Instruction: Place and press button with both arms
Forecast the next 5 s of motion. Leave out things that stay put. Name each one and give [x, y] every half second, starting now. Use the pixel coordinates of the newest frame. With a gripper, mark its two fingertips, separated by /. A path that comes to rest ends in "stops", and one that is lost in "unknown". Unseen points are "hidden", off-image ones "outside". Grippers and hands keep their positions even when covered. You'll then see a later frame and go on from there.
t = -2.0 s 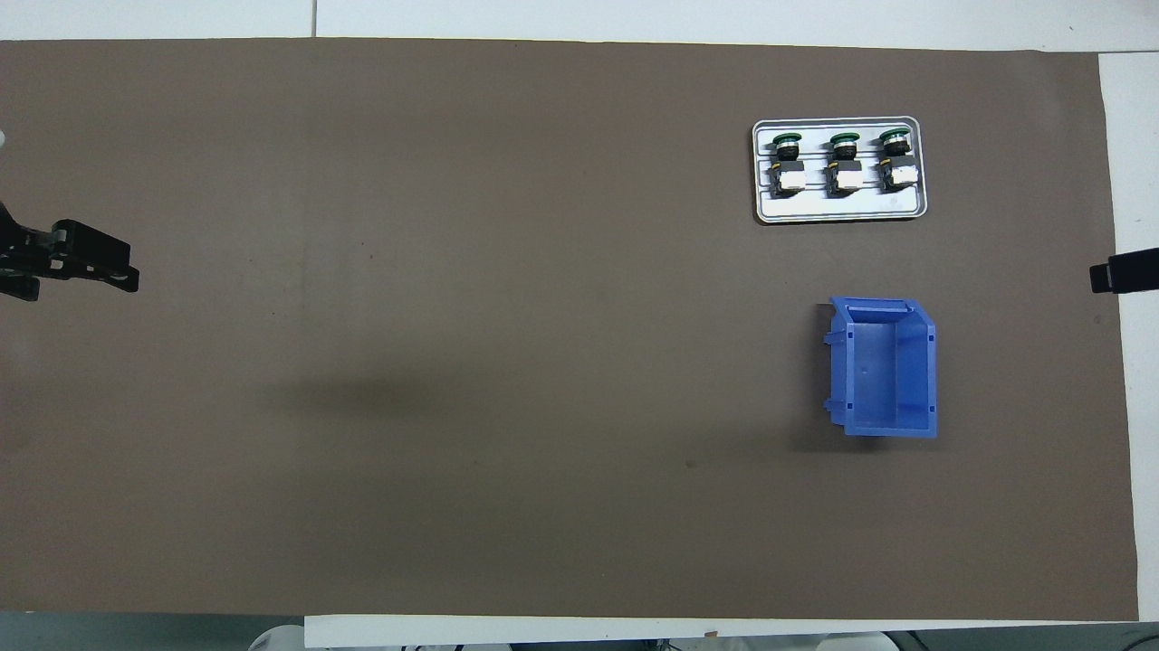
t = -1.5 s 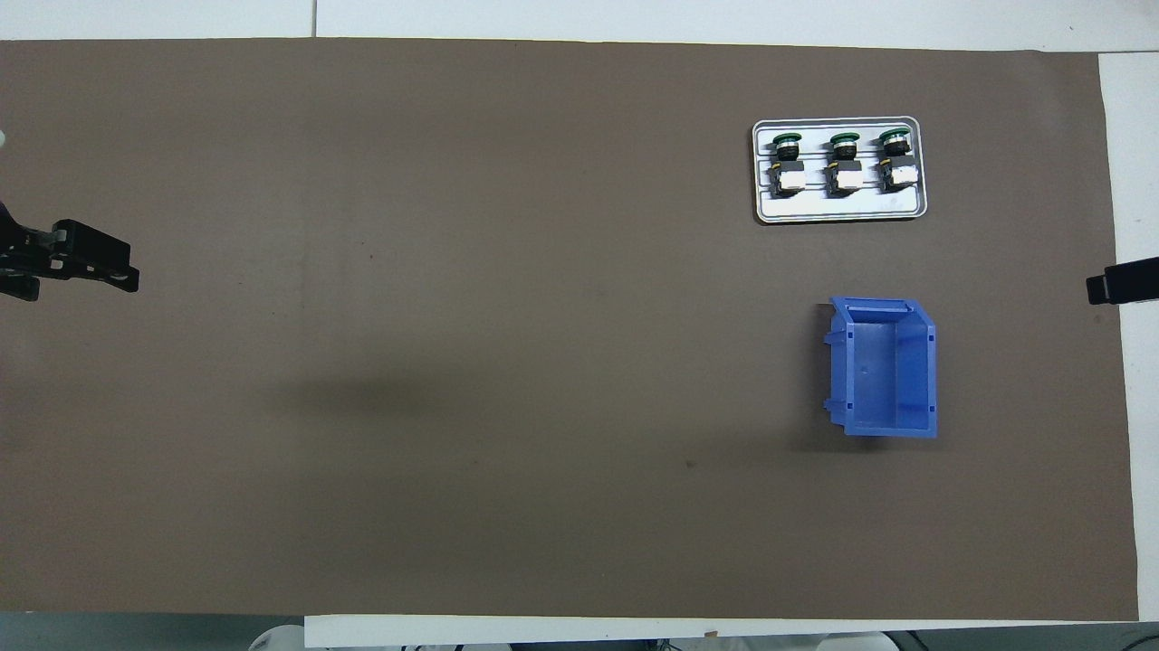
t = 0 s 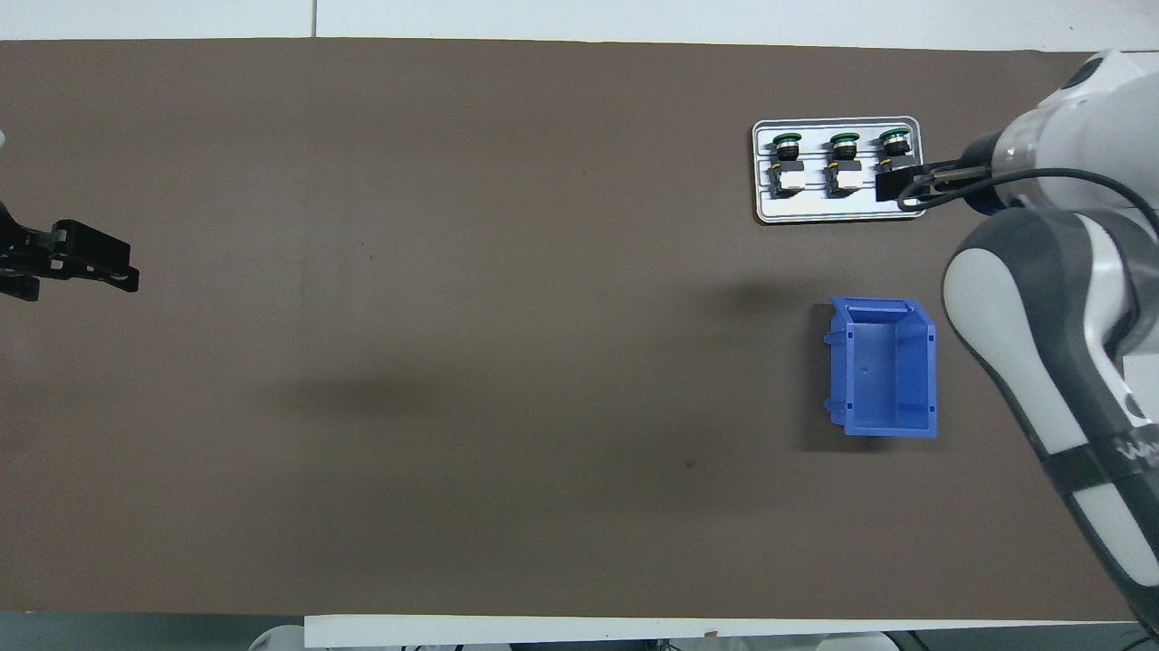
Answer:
robot's right gripper: [965, 185]/[888, 193] [891, 212]/[826, 213] [876, 169]/[811, 172] [837, 161]/[777, 167] [827, 161]/[770, 170] [820, 159]/[769, 167] [796, 158]/[747, 167] [789, 161]/[757, 166] [789, 163]/[763, 168] [822, 155]/[793, 159] [820, 163]/[790, 155]

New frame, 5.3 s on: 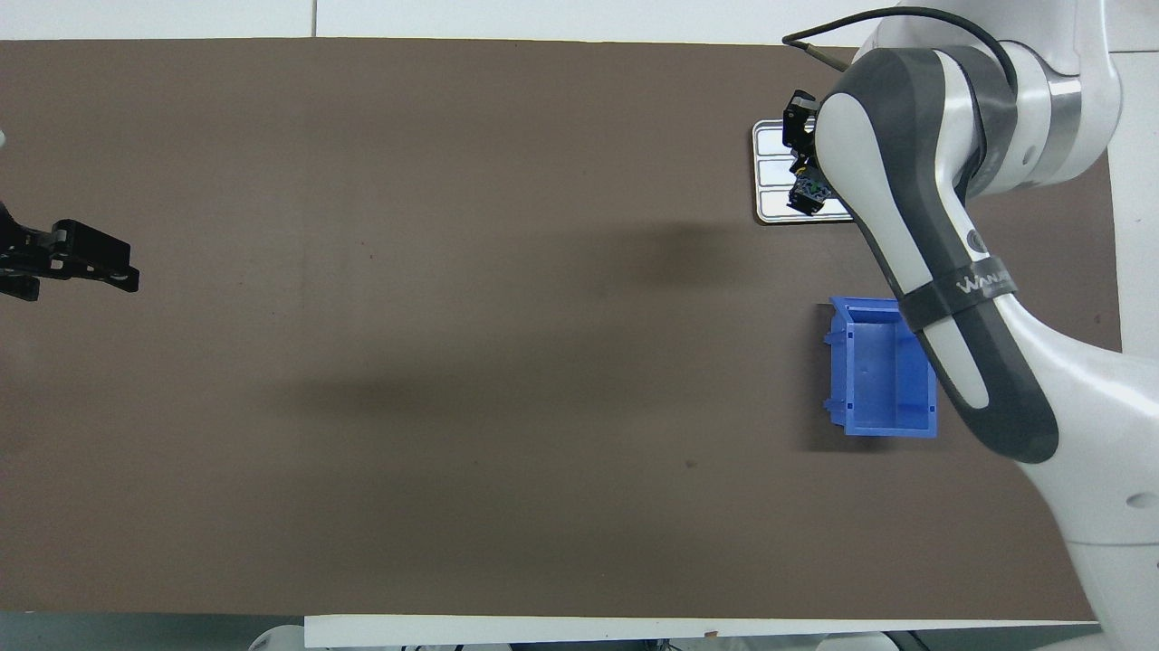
green push button: [809, 186] [750, 248] hidden hidden [581, 344] [582, 345] [584, 349] [586, 352] [581, 359] stops
robot's left gripper: [126, 280]/[31, 290] [126, 280]/[31, 290] [126, 280]/[31, 290] [126, 280]/[31, 290] [126, 280]/[32, 290] [126, 280]/[32, 290] [126, 280]/[32, 290] [127, 280]/[33, 290] [129, 281]/[34, 289] [131, 276]/[36, 297] [194, 258]/[112, 314]
robot's right gripper: [824, 186]/[794, 170] [778, 246]/[754, 221] [696, 283]/[678, 254] [621, 326]/[608, 295] [605, 340]/[594, 309] [602, 360]/[591, 332] [605, 365]/[598, 337] [594, 366]/[591, 338] [584, 376]/[580, 345] [599, 399]/[583, 338] [680, 356]/[641, 296]

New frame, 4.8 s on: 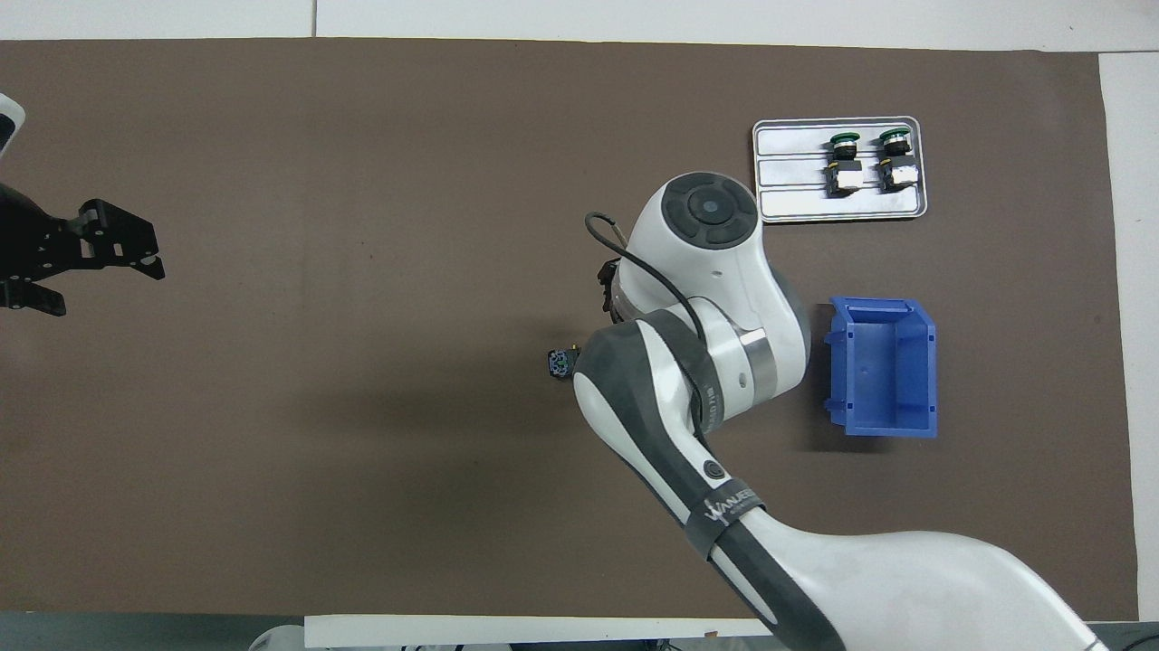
green push button: [578, 363] [578, 363] [578, 363] hidden hidden hidden hidden hidden hidden hidden [590, 282]
robot's left gripper: [151, 269]/[58, 304] [283, 252]/[233, 329] [451, 286]/[449, 366] [572, 331]/[582, 398] [588, 325]/[600, 388] [585, 331]/[596, 390] [584, 338]/[593, 388] [587, 350]/[592, 379] [589, 336]/[592, 358] [555, 267]/[559, 292] [588, 268]/[590, 293]
robot's right gripper: [639, 375]/[611, 312] [759, 316]/[704, 267] [899, 270]/[829, 241] [1088, 269]/[998, 245] [1109, 282]/[1010, 261] [1097, 278]/[997, 273] [1099, 286]/[999, 280] [1132, 290]/[1032, 277] stops

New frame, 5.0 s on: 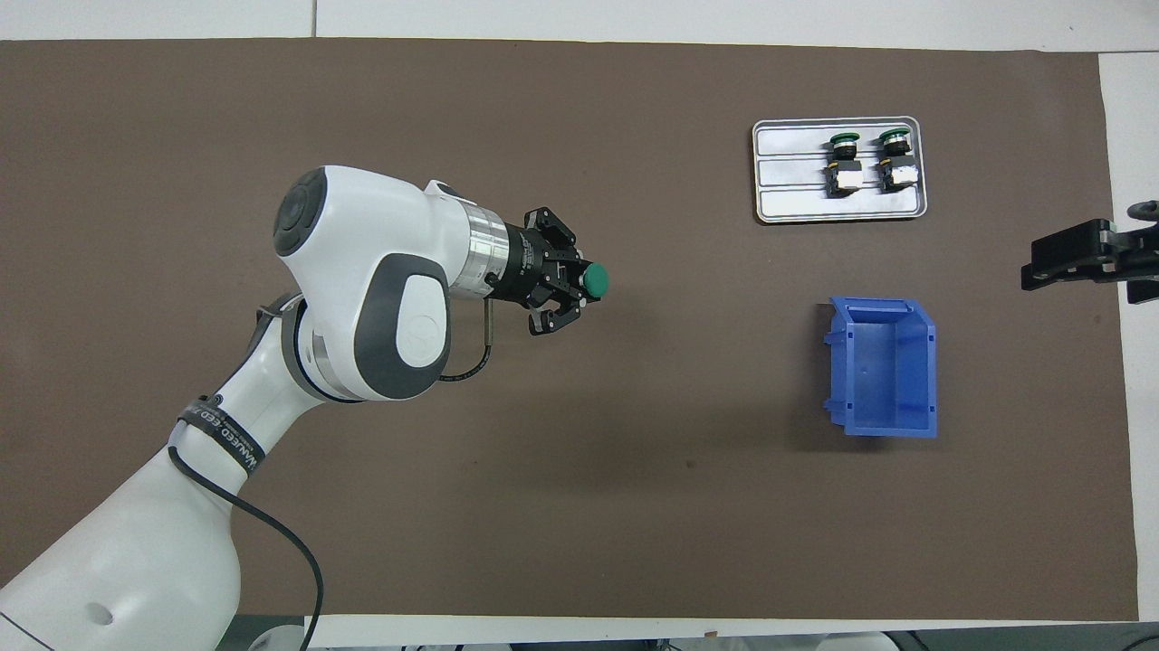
green push button: [590, 282] [578, 275] [582, 270] [590, 283] [576, 297] stops
robot's left gripper: [590, 266]/[591, 292] [578, 259]/[581, 284] [582, 255]/[587, 280] [594, 267]/[598, 290] [583, 281]/[585, 305] [583, 286]/[584, 309] [588, 288]/[590, 312] [576, 272]/[580, 332] [559, 264]/[560, 330] [506, 222]/[497, 294] [499, 181]/[467, 257]

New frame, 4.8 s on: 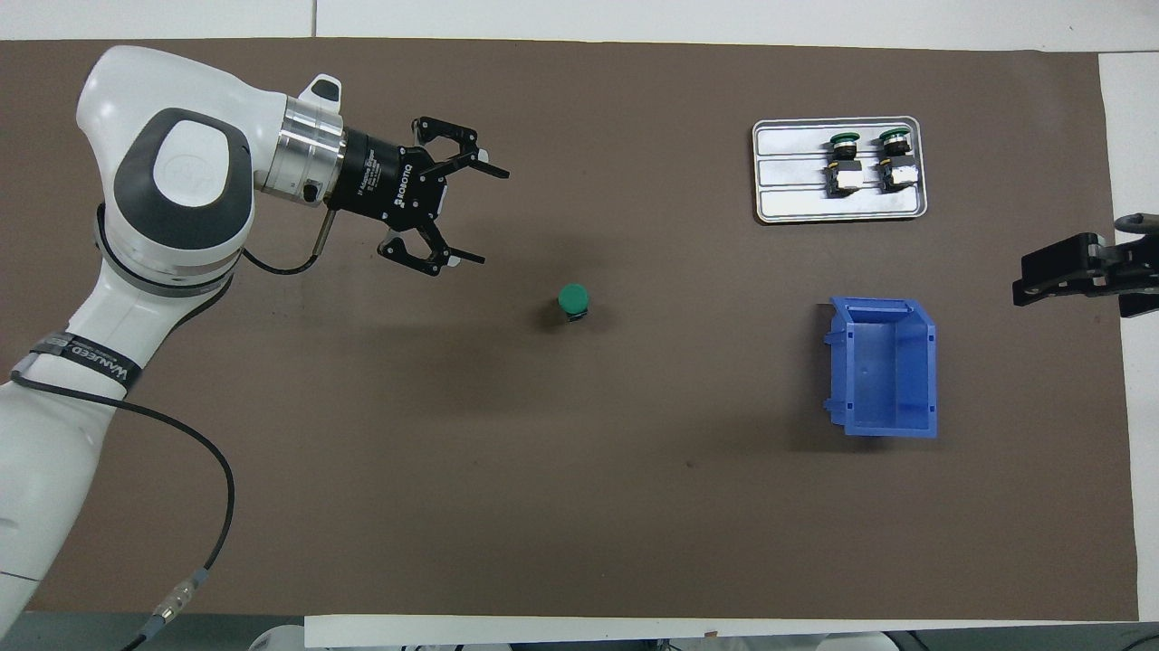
robot's left gripper: [500, 176]/[479, 254] [513, 212]/[466, 280] [558, 272]/[514, 302] [542, 300]/[540, 301] [566, 297]/[566, 297] [568, 287]/[567, 287] [568, 290]/[568, 291] [572, 290]/[571, 290] [571, 291]/[569, 291] [573, 281]/[554, 290] [515, 235]/[461, 268]

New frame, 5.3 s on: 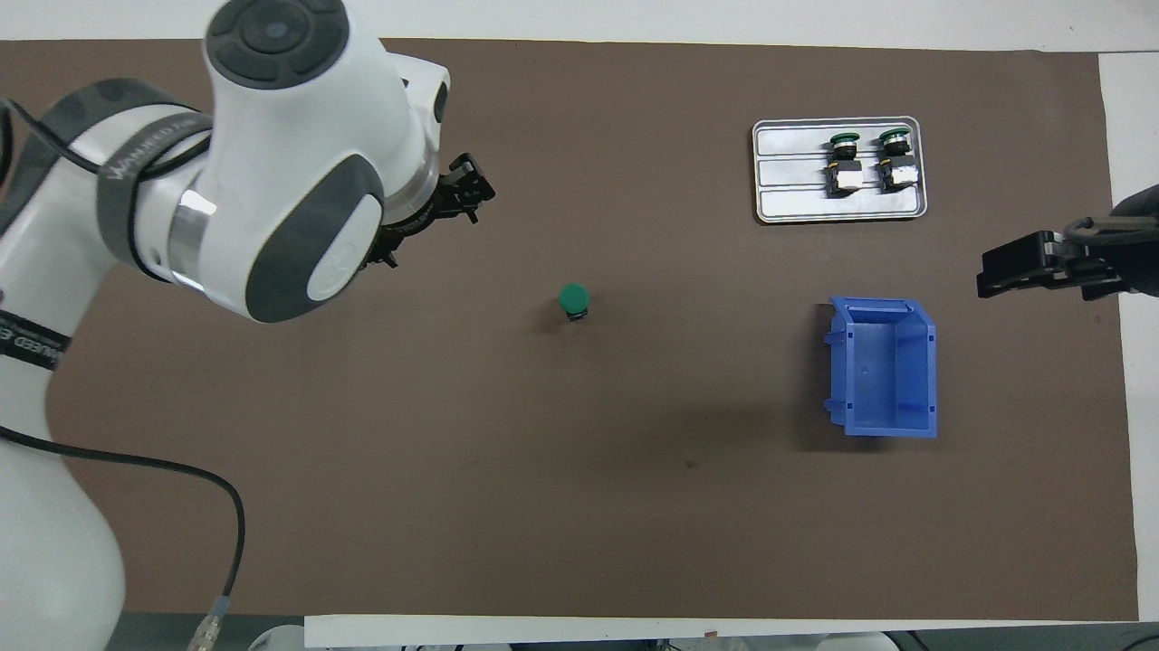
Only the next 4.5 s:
robot's left gripper: [469, 216]/[397, 257] [276, 205]/[189, 238] [190, 275]/[92, 296] [162, 306]/[66, 315] [148, 295]/[54, 298] [154, 291]/[62, 294] [139, 290]/[47, 295] stops
robot's right gripper: [1084, 290]/[986, 288] [981, 245]/[894, 246] [804, 262]/[725, 259] [721, 275]/[650, 275] [639, 291]/[572, 292] [601, 288]/[538, 290] [612, 297]/[552, 301] [601, 305]/[545, 311] [610, 300]/[554, 304] [603, 295]/[545, 301]

